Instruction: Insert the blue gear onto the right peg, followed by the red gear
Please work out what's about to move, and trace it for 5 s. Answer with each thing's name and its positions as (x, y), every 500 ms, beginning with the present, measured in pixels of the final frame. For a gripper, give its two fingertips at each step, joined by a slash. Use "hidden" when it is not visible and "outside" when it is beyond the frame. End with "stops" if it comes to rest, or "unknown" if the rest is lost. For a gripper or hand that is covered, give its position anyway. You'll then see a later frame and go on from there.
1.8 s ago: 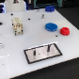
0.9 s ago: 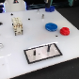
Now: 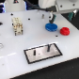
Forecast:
blue gear: (51, 27) (51, 27) (51, 27) (51, 27) (51, 27) (53, 27) (54, 26) (57, 24) (58, 23) (57, 26) (56, 30)
gripper: (50, 23)/(68, 22) (46, 30)/(64, 28) (44, 27)/(62, 26) (41, 31)/(58, 29) (41, 33)/(58, 31) (43, 33)/(58, 31) (46, 32)/(56, 31) (48, 29)/(60, 27) (50, 26)/(62, 25) (48, 27)/(62, 26) (44, 33)/(60, 31)

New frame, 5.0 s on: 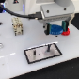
blue gear: (56, 30) (54, 38) (52, 43) (50, 42) (48, 42) (48, 44) (50, 44) (50, 45) (50, 45) stops
gripper: (44, 33)/(60, 31) (40, 43)/(58, 41) (38, 51)/(55, 48) (37, 48)/(55, 46) (33, 48)/(50, 46) (32, 50)/(50, 48) (35, 51)/(54, 49) (36, 51)/(54, 49) (35, 52)/(53, 50) stops

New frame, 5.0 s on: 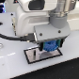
blue gear: (50, 45) (50, 46) (50, 48) (49, 49) (49, 50) stops
gripper: (36, 52)/(53, 50) (36, 51)/(54, 49) (36, 54)/(53, 51) (35, 60)/(52, 58) (36, 56)/(58, 52) (39, 40)/(64, 37) (49, 31)/(70, 29) (57, 27)/(75, 25) (57, 32)/(74, 31) (56, 38)/(73, 36) (56, 38)/(73, 36)

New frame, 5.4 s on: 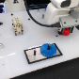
red gear: (66, 32) (69, 27) (70, 24) (68, 24) (65, 30) (60, 39) (56, 43) (54, 44) (54, 44) (53, 44) (54, 42)
gripper: (58, 37)/(69, 36) (63, 33)/(71, 32) (63, 27)/(72, 26) (61, 27)/(71, 26) (55, 31)/(67, 30) (50, 42)/(63, 41) (43, 48)/(56, 47) (41, 50)/(54, 49) (42, 49)/(54, 48) (41, 50)/(53, 48) (42, 48)/(54, 47)

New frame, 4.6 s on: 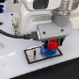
red gear: (53, 44) (54, 42) (53, 43) (52, 44) (53, 43) (53, 43) (53, 43) (53, 42) (52, 41) (51, 45) (51, 45)
gripper: (41, 50)/(53, 48) (42, 47)/(54, 45) (41, 48)/(53, 46) (40, 49)/(53, 48) (41, 48)/(53, 47) (41, 47)/(53, 46) (40, 49)/(52, 48) (40, 47)/(53, 46) (40, 46)/(53, 44) (38, 50)/(51, 49) (39, 50)/(51, 48)

